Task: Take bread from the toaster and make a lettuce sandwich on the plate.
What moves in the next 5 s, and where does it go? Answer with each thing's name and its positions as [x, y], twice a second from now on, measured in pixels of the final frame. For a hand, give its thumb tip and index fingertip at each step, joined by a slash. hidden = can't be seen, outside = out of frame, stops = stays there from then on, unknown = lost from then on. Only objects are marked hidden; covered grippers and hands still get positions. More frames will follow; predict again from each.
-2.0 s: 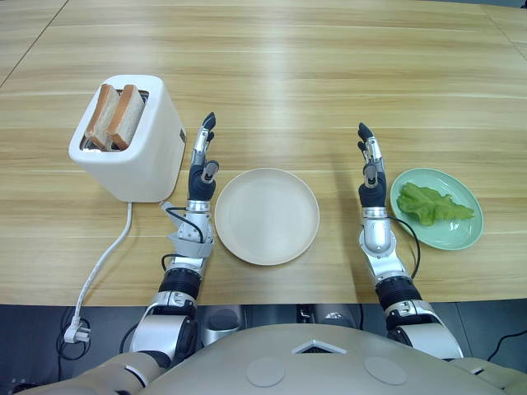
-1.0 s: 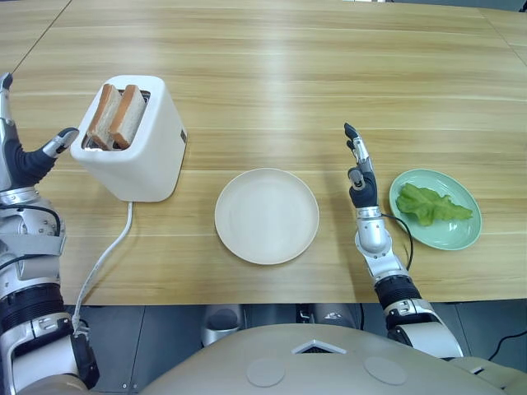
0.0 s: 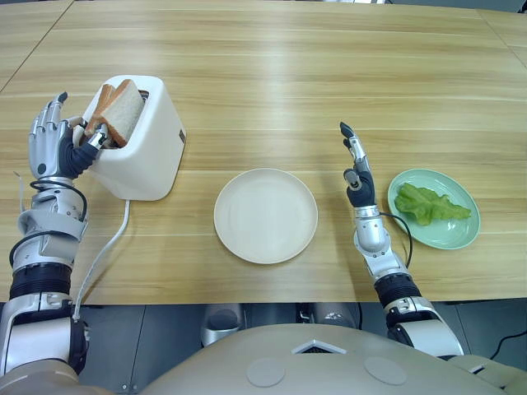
white bread slice: [104, 119] [105, 118] [104, 117] [101, 111] [83, 89] [68, 71] [104, 81] [178, 144] [257, 219] [263, 218] [265, 221]
left robot hand: [104, 126]/[86, 123] [105, 126]/[90, 121] [102, 125]/[88, 121] [95, 114]/[81, 110] [51, 70]/[44, 65] [4, 47]/[10, 39] [39, 63]/[56, 56] [136, 80]/[152, 82] [246, 170]/[251, 172] [264, 182]/[256, 176] [272, 193]/[253, 179]
right robot hand: [348, 174]/[345, 142] [355, 172]/[351, 141] [361, 170]/[357, 139] [366, 167]/[362, 137] [372, 164]/[369, 135] [375, 164]/[372, 134] [375, 161]/[371, 132] [371, 159]/[368, 130] [366, 152]/[363, 123] [362, 149]/[359, 120] [370, 157]/[371, 128]

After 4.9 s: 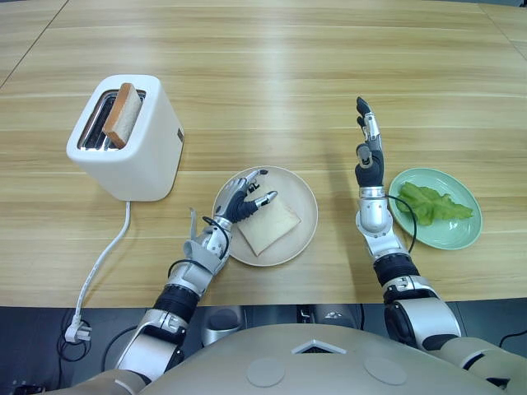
white bread slice: [124, 118] [123, 122] [123, 124] [123, 124] [123, 123] [122, 119] [122, 119] [122, 119] [115, 112] [104, 99] [211, 89]
green lettuce leaf: [431, 205] [429, 203] [429, 202] [435, 198] [401, 192] [286, 179] [273, 195] [261, 211] [256, 218] stops
mint green plate: [436, 209] [433, 206] [434, 205] [444, 202] [441, 202] stops
left robot hand: [275, 193]/[257, 185] [262, 193]/[239, 154] [246, 192]/[218, 132] [237, 189]/[209, 130] [229, 184]/[199, 128] [208, 171]/[170, 115] [176, 157]/[136, 111] [144, 142]/[103, 106] [117, 122]/[83, 98] [92, 98]/[72, 86] [179, 92]/[162, 78]
right robot hand: [362, 149]/[359, 120] [400, 187]/[417, 158] [421, 216]/[451, 186] [447, 211]/[454, 196] [417, 196]/[424, 179] [311, 180]/[311, 162] [303, 206]/[302, 173] [296, 232]/[292, 185] [293, 238]/[291, 182] [294, 230]/[295, 169] [297, 229]/[301, 162]

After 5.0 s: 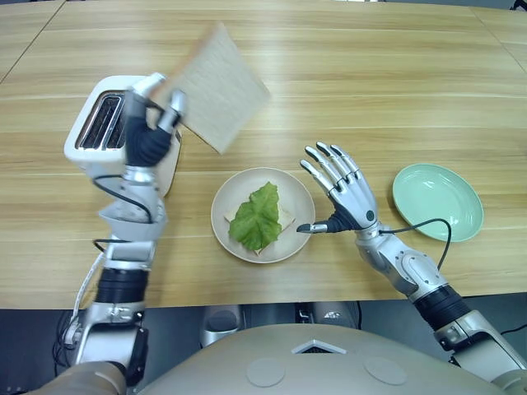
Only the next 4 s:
white bread slice: [259, 222] [260, 222] [261, 222] [258, 225] [258, 226] [259, 224] [261, 197] [268, 153] [268, 143]
white bread slice: [211, 89] [267, 188] [263, 205] [259, 216] [259, 218] [259, 214] [261, 187] [268, 145] [268, 136]
green lettuce leaf: [256, 218] [257, 219] [256, 220] [254, 223] [254, 225] [255, 222] [258, 195] [265, 154] [265, 144]
beige plate: [263, 216] [264, 216] [264, 216] [260, 219] [260, 221] [260, 219] [262, 192] [269, 150] [269, 140]
mint green plate: [438, 202] [438, 202] [438, 202] [432, 202] [431, 204] [432, 203] [427, 196] [429, 195] [435, 198]
left robot hand: [179, 92]/[162, 78] [244, 182]/[236, 173] [244, 194]/[235, 187] [236, 196]/[223, 181] [225, 217]/[217, 201] [224, 257]/[224, 245] [244, 251]/[245, 238] [264, 186]/[261, 170] [267, 160]/[258, 138]
right robot hand: [297, 229]/[301, 162] [292, 258]/[284, 184] [283, 284]/[265, 222] [279, 295]/[256, 240] [294, 258]/[281, 226] [314, 242]/[313, 231] [310, 245]/[307, 234] [288, 196]/[288, 185] [286, 184]/[287, 172]

